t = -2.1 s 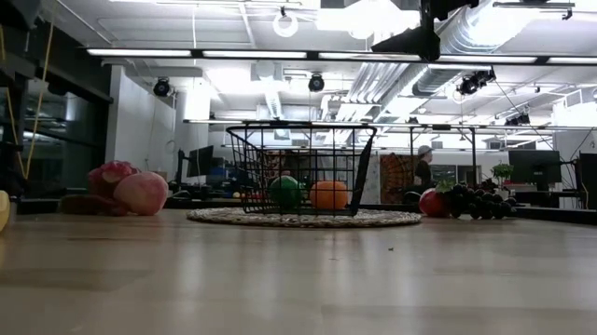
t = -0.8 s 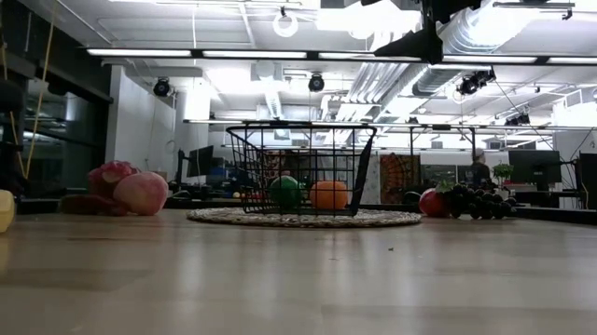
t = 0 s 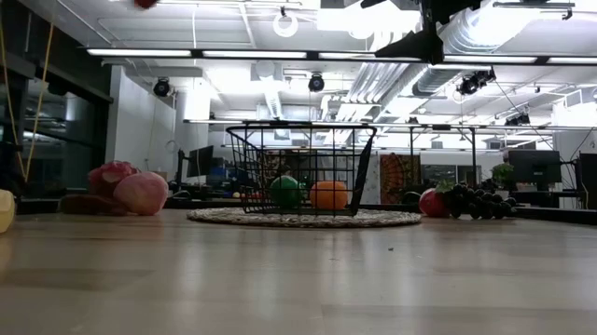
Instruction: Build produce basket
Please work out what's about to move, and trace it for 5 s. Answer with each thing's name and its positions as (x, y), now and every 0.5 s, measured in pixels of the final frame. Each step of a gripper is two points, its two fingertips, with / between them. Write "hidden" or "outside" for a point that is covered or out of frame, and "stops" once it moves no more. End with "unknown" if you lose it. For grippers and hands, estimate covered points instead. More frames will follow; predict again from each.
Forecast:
red mango: (145, 0) (197, 0) (250, 0) (298, 93) (295, 171) (304, 183) (309, 190) stops
robot's left gripper: outside outside outside (292, 99)/(298, 94) (290, 167)/(292, 169) (289, 168)/(290, 172) (284, 148)/(287, 153) (292, 23)/outside outside outside outside
robot's right gripper: (362, 10)/(375, 55) outside/(370, 45) outside/(365, 34) outside/(364, 29) outside/(364, 30) outside/(364, 31) outside/(364, 31) outside/(364, 30) outside/(364, 30) outside/(364, 29) (389, 65)/(421, 88)

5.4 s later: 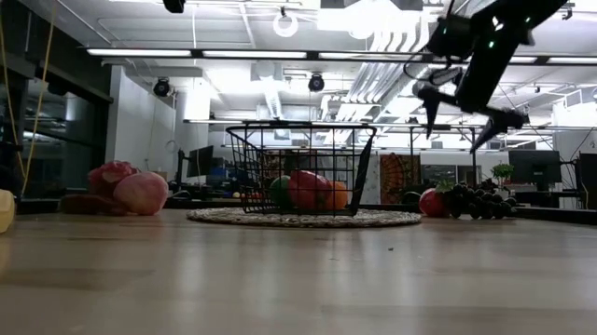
red apple: (435, 203) (434, 203) (434, 203) (433, 194) (428, 153) (409, 67) (392, 4) (380, 12) (334, 75) (332, 152) (334, 154)
bunch of dark grapes: (476, 201) (476, 201) (476, 201) (472, 194) (455, 162) (445, 165) (459, 190) (525, 204) stops
robot's right gripper: (428, 138)/(468, 151) (430, 181)/(471, 186) (422, 201)/(462, 203) (430, 203)/(461, 204) (415, 151)/(438, 154) (384, 38)/(397, 55) outside/(379, 7) outside/(369, 0) (308, 77)/(327, 89) (313, 150)/(336, 153) (315, 154)/(338, 156)

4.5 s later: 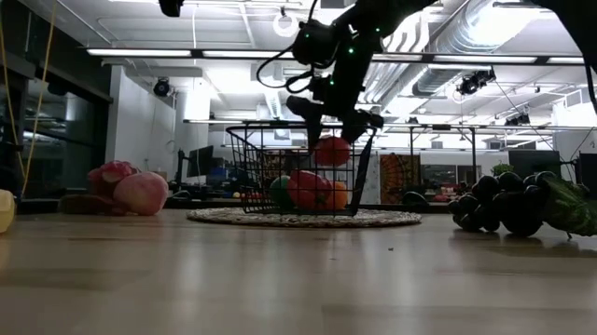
red mango: (309, 190) (309, 190) (303, 189) (289, 190) (283, 192) stops
red apple: (332, 152) (334, 154) (341, 165) (333, 184) (324, 195) stops
robot's left gripper: outside outside outside outside outside outside (205, 36)/(223, 5) (150, 138)/(180, 139) (144, 173)/(167, 184) (141, 186)/(161, 201) (142, 187)/(159, 199)
robot's right gripper: (313, 150)/(336, 153) (315, 154)/(338, 156) (323, 157)/(348, 159) (318, 144)/(353, 146) (347, 66)/(370, 84) outside outside outside/(379, 11) outside/(380, 14) outside/(381, 18) outside/(381, 18)

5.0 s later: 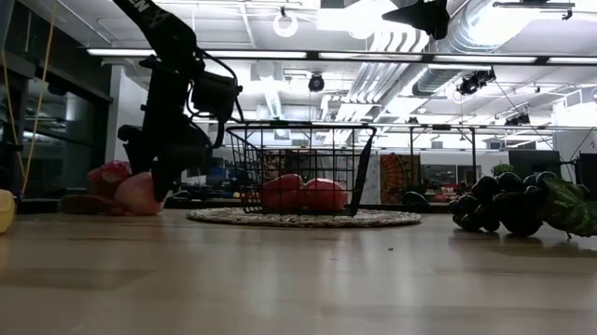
pink peach: (141, 194) (204, 112) hidden (249, 0) (272, 54) (284, 132) (285, 149) (284, 157) (283, 184) (283, 189) (283, 189)
robot's left gripper: (142, 187)/(159, 199) (200, 125)/(220, 121) (242, 3)/outside outside (270, 50)/(285, 27) (281, 134)/(299, 126) (281, 149)/(299, 142) (279, 149)/(297, 144) (276, 126)/(293, 116) outside outside
robot's right gripper: outside/(381, 18) outside/(381, 18) outside/(381, 18) outside/(380, 14) outside/(378, 15) outside/(372, 27) stops

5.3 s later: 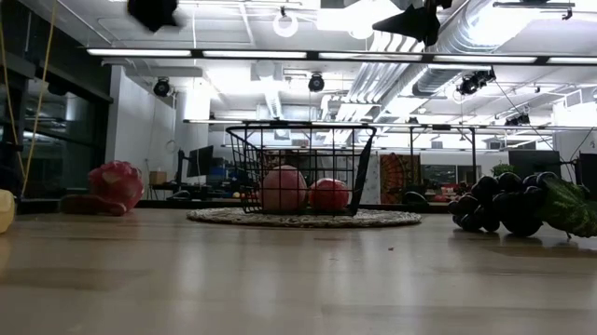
yellow banana: (3, 211) (3, 211) (3, 211) (6, 211) (9, 211) (103, 118) (219, 2) (252, 12) (294, 71) (319, 146) (325, 167)
robot's left gripper: (180, 30)/outside (78, 139)/outside (58, 202)/outside (56, 221)/outside (44, 221)/outside (49, 195)/(7, 199) (227, 4)/(221, 3) (245, 9)/(244, 9) (283, 76)/(282, 81) (310, 135)/(305, 141) (327, 133)/(322, 139)

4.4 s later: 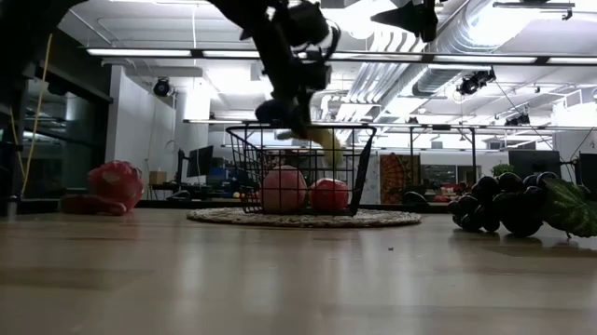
bunch of dark grapes: (525, 204) (525, 204) (525, 204) (525, 204) (525, 204) (525, 204) (525, 204) (525, 204) (525, 204) (524, 204) (483, 116)
yellow banana: (318, 141) (324, 163) (330, 184) stops
robot's left gripper: (307, 129)/(303, 135) (325, 134)/(321, 140) (328, 132)/(320, 144) (326, 90)/(322, 103) (281, 16)/outside outside outside outside (225, 3)/outside (224, 5)/outside (223, 8)/outside
robot's right gripper: outside/(369, 19) outside/(370, 21) outside/(370, 22) outside/(370, 22) outside/(370, 21) outside/(370, 20) (377, 8)/(388, 59) (479, 140)/(525, 163) (487, 226)/(538, 220) (487, 233)/(531, 226) (479, 205)/(500, 201)

